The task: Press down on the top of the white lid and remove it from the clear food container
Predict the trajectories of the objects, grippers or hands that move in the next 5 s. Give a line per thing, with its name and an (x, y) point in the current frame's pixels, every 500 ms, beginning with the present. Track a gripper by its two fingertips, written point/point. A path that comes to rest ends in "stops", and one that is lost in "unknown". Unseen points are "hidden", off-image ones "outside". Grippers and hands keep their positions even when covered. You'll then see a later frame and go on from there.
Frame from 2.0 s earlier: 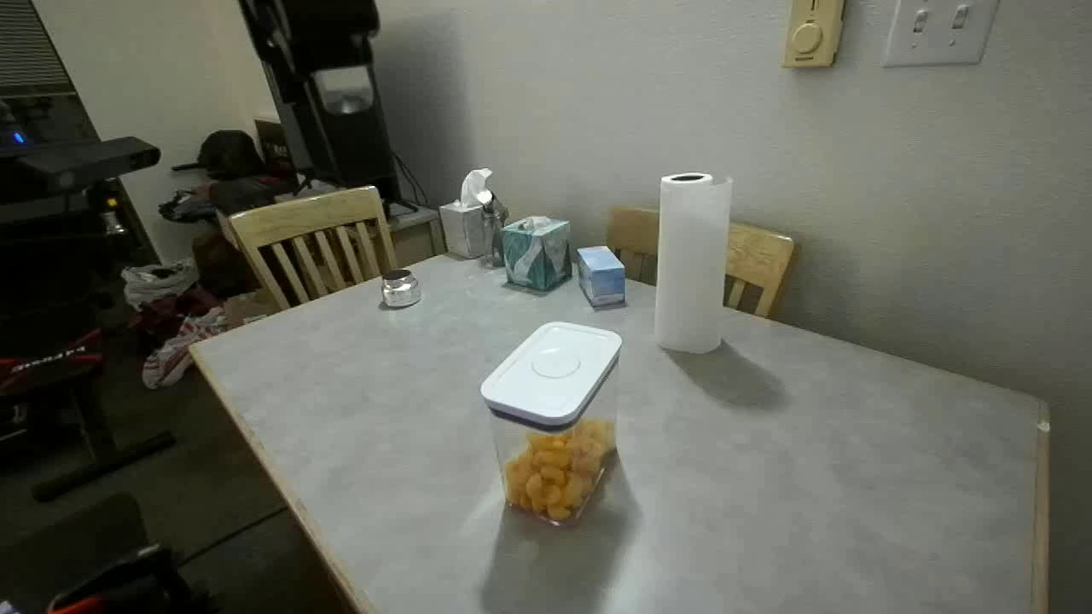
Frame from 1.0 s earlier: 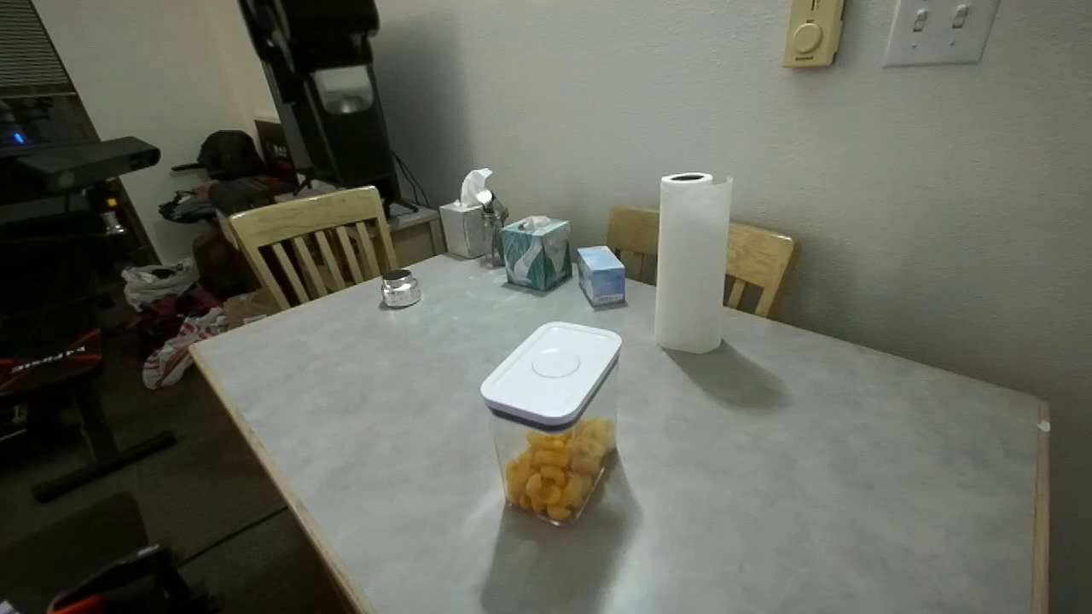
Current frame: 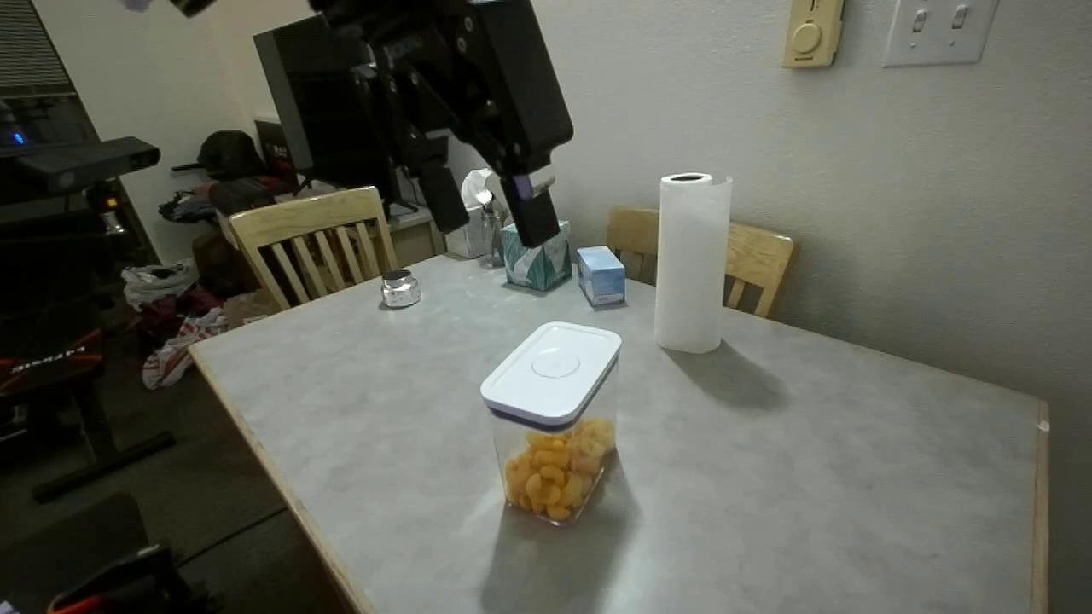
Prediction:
gripper: (544, 236)/(459, 228) (557, 227)/(469, 219) (586, 255)/(500, 247) (583, 276)/(498, 264) (555, 312)/(475, 293) (554, 351)/(497, 335) (550, 352)/(537, 348) (551, 362)/(550, 362) (552, 362)/(551, 362) (538, 367)/(537, 366) (550, 373)/(550, 373)

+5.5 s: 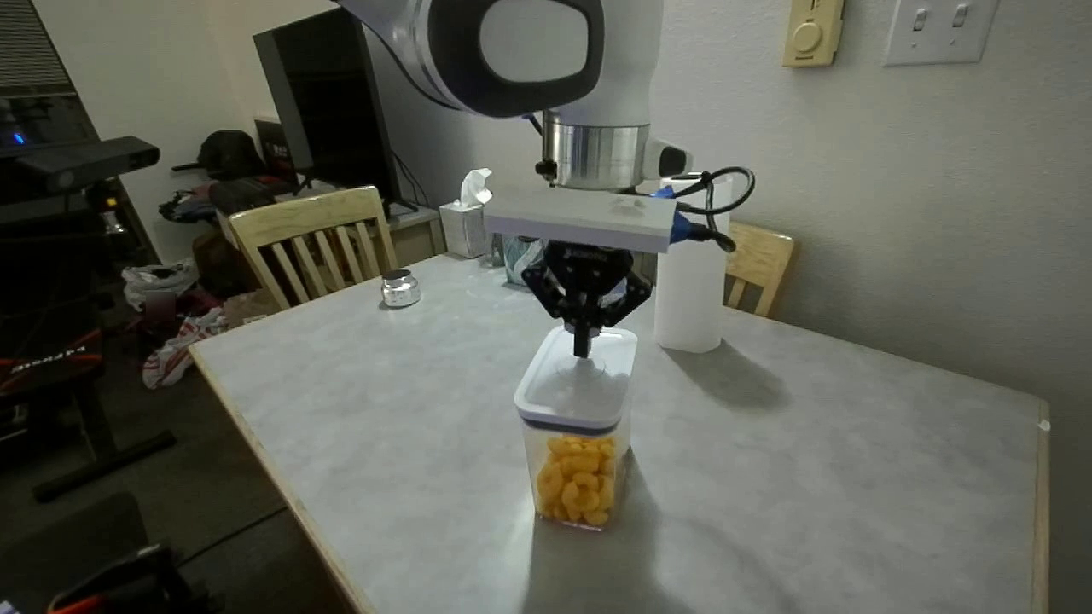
gripper: (583, 356)/(583, 355) (596, 351)/(595, 351) (586, 372)/(585, 372) (586, 370)/(585, 370) (608, 342)/(570, 334) (602, 348)/(521, 338) (599, 375)/(514, 366) (605, 385)/(518, 377) (609, 381)/(523, 374) (613, 375)/(528, 370) (617, 364)/(537, 361)

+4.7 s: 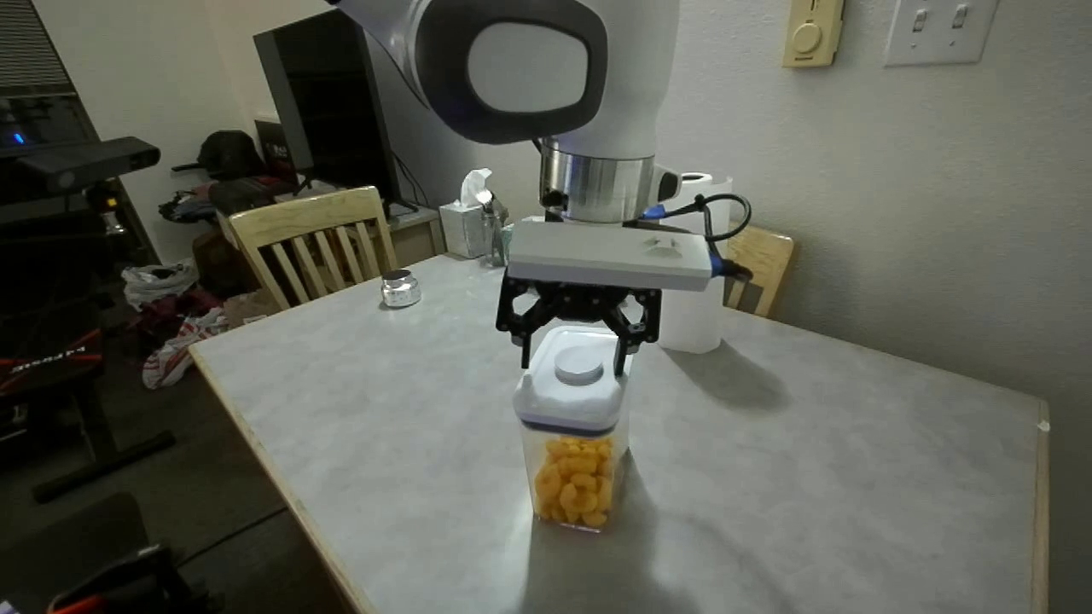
white container lid: (575, 379) (575, 379) (577, 377) (577, 374) (562, 352) (546, 330) (531, 307) (516, 310) (512, 324) (512, 338) (502, 356)
gripper: (614, 372)/(530, 367) (615, 362)/(545, 360) (603, 363)/(557, 360) (604, 360)/(558, 356) (599, 326)/(554, 322) (576, 303)/(533, 299) (556, 296)/(515, 291) (539, 300)/(500, 294) (536, 316)/(500, 307) (534, 334)/(500, 325) (519, 356)/(487, 345)

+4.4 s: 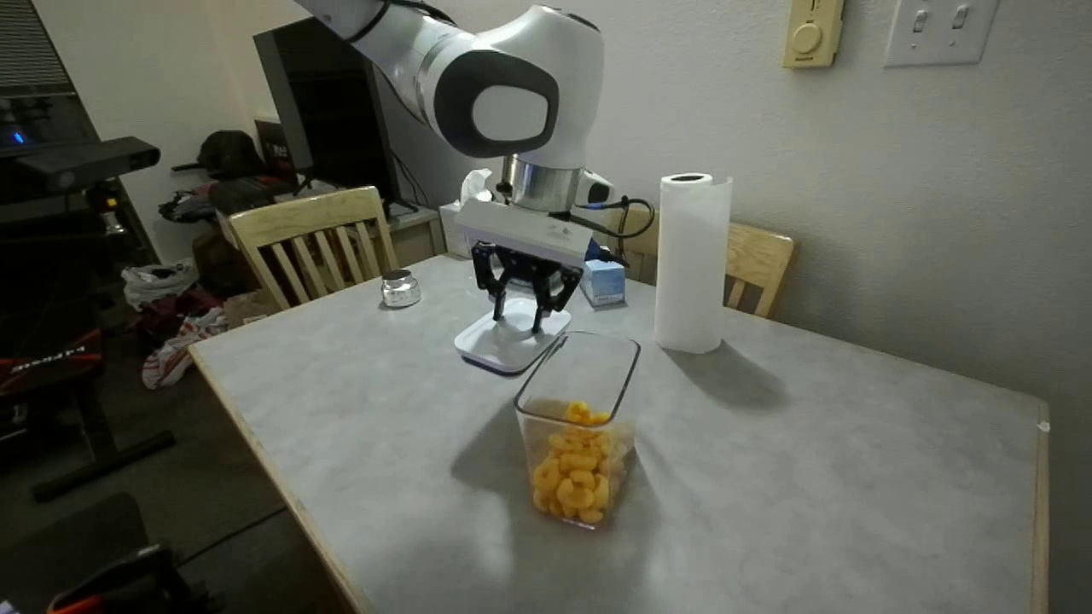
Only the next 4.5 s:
white container lid: (514, 334) (504, 352) (495, 370) (505, 371) (510, 363) (502, 373) stops
gripper: (535, 329)/(501, 320) (523, 352)/(491, 342) (512, 366)/(481, 355) (523, 366)/(492, 356) (526, 358)/(495, 349) (517, 369)/(488, 359) (521, 365)/(481, 352) (547, 343)/(493, 326) (540, 285)/(481, 268) (525, 250)/(463, 231)

